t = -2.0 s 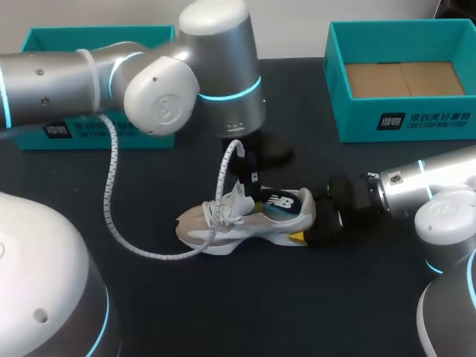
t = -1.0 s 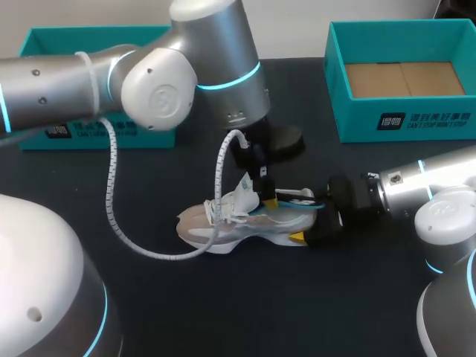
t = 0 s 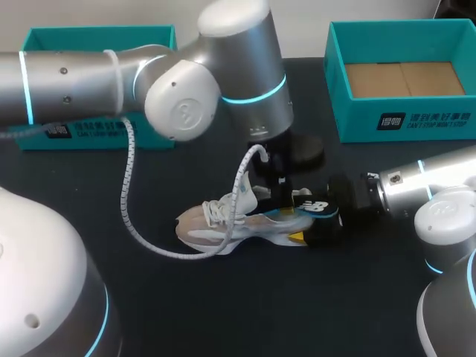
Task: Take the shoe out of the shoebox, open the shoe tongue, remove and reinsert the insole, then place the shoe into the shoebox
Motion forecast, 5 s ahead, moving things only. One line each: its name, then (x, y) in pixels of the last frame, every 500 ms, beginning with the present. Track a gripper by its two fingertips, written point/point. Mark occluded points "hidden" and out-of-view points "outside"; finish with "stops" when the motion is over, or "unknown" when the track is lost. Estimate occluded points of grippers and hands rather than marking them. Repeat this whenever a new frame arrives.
black and blue insole: (279, 210) (277, 208) (277, 208) (277, 208) (278, 205) (288, 198) (300, 183) (300, 166) (296, 148) (292, 131) (277, 145)
robot's left gripper: (288, 210)/(288, 215) (289, 197)/(289, 218) (286, 200)/(288, 220) (284, 194)/(288, 214) (289, 205)/(290, 210) (300, 203)/(301, 205) (317, 181)/(318, 183) (327, 158)/(327, 160) (314, 129)/(314, 131) (303, 125)/(302, 126) (290, 128)/(290, 129)

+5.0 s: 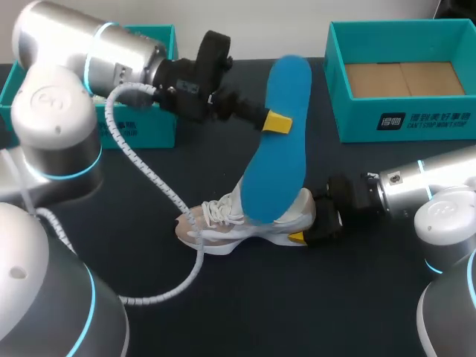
black and blue insole: (277, 145) (267, 155) (286, 145) (281, 158) (277, 162) stops
robot's left gripper: (290, 128)/(290, 129) (279, 135)/(278, 135) (293, 121)/(294, 121) (290, 135)/(290, 134) (285, 131)/(284, 130) stops
robot's right gripper: (289, 240)/(287, 212) (289, 240)/(287, 212) (289, 240)/(287, 212) (289, 240)/(287, 212) (289, 240)/(287, 212) (289, 240)/(287, 212) (289, 242)/(287, 211) (290, 241)/(290, 209) (301, 238)/(302, 205) (301, 223)/(306, 192) (299, 219)/(304, 186)

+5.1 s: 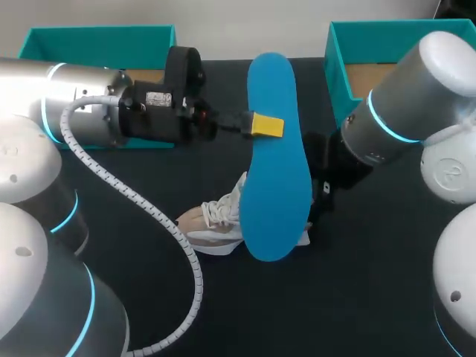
white and beige sneaker: (246, 220) (246, 220) (246, 220) (246, 220) (246, 220) (246, 220) (248, 219) (251, 204) (257, 194) (262, 195) (262, 205)
robot's right gripper: (299, 221)/(303, 187) (299, 220)/(301, 186) (296, 223)/(297, 188) (287, 215)/(288, 181) (274, 217)/(274, 186) (266, 217)/(266, 202) (266, 211)/(267, 210) (277, 207)/(278, 207) (282, 206)/(284, 206) (283, 212)/(284, 211) (282, 221)/(283, 221)

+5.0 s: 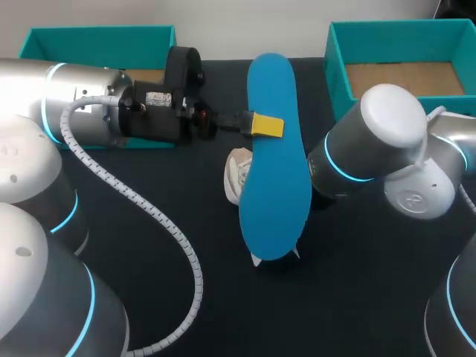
black and blue insole: (275, 162) (275, 162) (275, 162) (275, 162) (275, 162) (275, 162) (275, 162) (275, 162) (265, 153) (249, 138) (241, 133)
robot's left gripper: (282, 132)/(282, 132) (282, 132)/(282, 132) (282, 132)/(282, 132) (282, 132)/(282, 132) (282, 132)/(282, 132) (282, 132)/(282, 132) (282, 132)/(282, 132) (282, 132)/(282, 132) (280, 141)/(280, 141) (258, 130)/(258, 131) (249, 135)/(249, 137)
robot's right gripper: (282, 221)/(283, 221) (281, 227)/(283, 227) (270, 224)/(288, 228) (273, 213)/(308, 223) (275, 204)/(308, 216) (296, 189)/(318, 206) (320, 167)/(324, 192) (307, 147)/(312, 175) stops

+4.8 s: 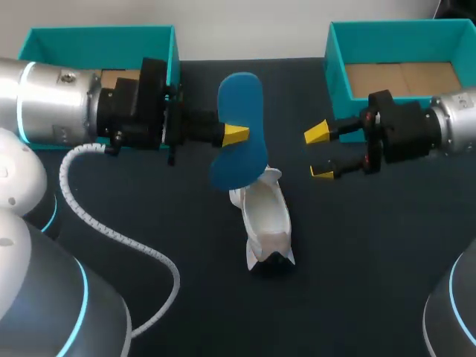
black and blue insole: (240, 132) (242, 135) (235, 153) (239, 159) (244, 165) (249, 169) (261, 167) (273, 165) (279, 159) (283, 158) (287, 163)
robot's left gripper: (248, 134)/(248, 136) (250, 137)/(250, 140) (239, 156)/(240, 159) (234, 172)/(234, 174) (237, 180)/(237, 182) (258, 182)/(258, 183) (277, 183)/(277, 184) (284, 179)/(284, 180) (289, 179)/(288, 180) (276, 163)/(272, 180) (255, 145)/(243, 177)
robot's right gripper: (305, 145)/(310, 174) (305, 145)/(311, 174) (305, 145)/(311, 174) (305, 145)/(310, 174) (305, 145)/(310, 173) (288, 146)/(293, 173) (277, 150)/(279, 165) (272, 152)/(274, 163) (271, 154)/(271, 155) (276, 154)/(276, 155) (281, 158)/(281, 159)

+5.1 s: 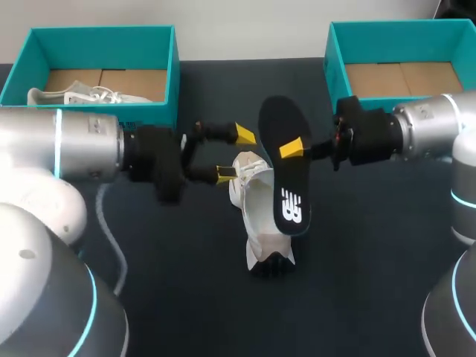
black and blue insole: (287, 164) (283, 165) (282, 166) (280, 167) (278, 164) (278, 163) (278, 162) (279, 162) (280, 165) (278, 168) (272, 167)
robot's left gripper: (253, 144)/(238, 175) (248, 139)/(220, 169) (252, 136)/(215, 162) (271, 113)/(228, 138) (290, 125)/(241, 138) (292, 128)/(242, 134) (300, 125)/(249, 131) (278, 130)/(231, 141) (253, 132)/(216, 154) (245, 131)/(216, 156) (250, 140)/(232, 169)
robot's right gripper: (280, 159)/(280, 160) (276, 161)/(276, 162) (277, 158)/(277, 159) (274, 162)/(274, 163) (271, 161)/(271, 162) (272, 160)/(272, 161) (270, 159)/(270, 160) (272, 158)/(272, 159) (273, 160)/(273, 161) (271, 164)/(271, 165) (267, 162)/(267, 163)

